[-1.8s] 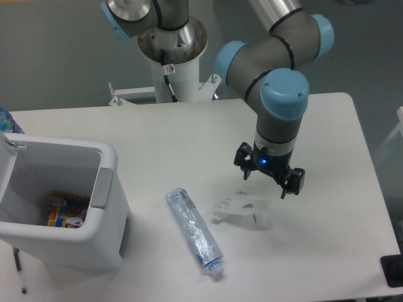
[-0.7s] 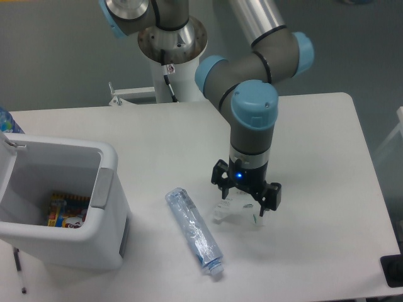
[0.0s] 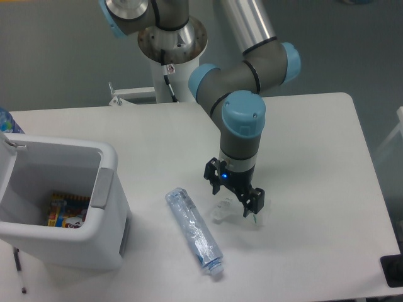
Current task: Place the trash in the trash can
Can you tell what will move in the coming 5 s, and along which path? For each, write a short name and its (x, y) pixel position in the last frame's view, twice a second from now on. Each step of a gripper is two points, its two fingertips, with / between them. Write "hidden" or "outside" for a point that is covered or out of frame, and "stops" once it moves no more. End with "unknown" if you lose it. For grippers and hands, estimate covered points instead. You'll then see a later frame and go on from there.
crumpled white plastic wrapper: (242, 209) (242, 209) (240, 209) (237, 209) (235, 210) (238, 217) (244, 220) (220, 213) (171, 202) (102, 186) hidden
gripper: (244, 212)/(216, 191) (254, 221)/(227, 199) (262, 216)/(236, 193) (258, 216)/(240, 199) (245, 206)/(244, 206) (242, 208)/(242, 208) (250, 205)/(250, 205) (227, 199)/(227, 199) (181, 183)/(181, 183) (104, 157)/(104, 157) (81, 167)/(57, 148)

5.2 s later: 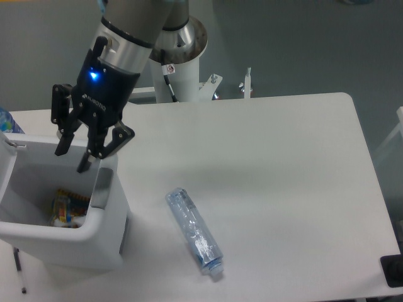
gripper: (93, 172)/(52, 141) (145, 198)/(100, 173) (212, 226)/(170, 217) (233, 247)/(194, 248) (240, 258)/(204, 265) (235, 255)/(199, 263) (225, 249)/(190, 257) (217, 247)/(193, 253) (213, 248)/(198, 252) (208, 249)/(194, 252) (209, 248)/(193, 250)

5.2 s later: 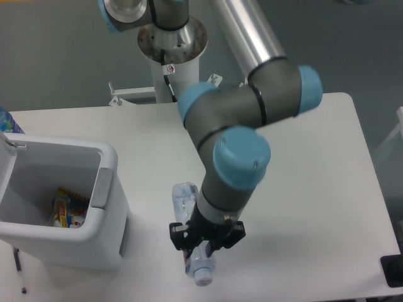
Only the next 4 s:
clear plastic bottle: (193, 232) (166, 235) (132, 224) (77, 205) (40, 202) (43, 207) hidden hidden hidden
gripper: (208, 253)/(190, 254) (179, 258)/(157, 254) (144, 239)/(118, 229) (79, 224)/(54, 208) (39, 217)/(16, 200) (53, 227)/(23, 202) (69, 231)/(30, 197) (173, 231)/(130, 206) (257, 220)/(215, 199)

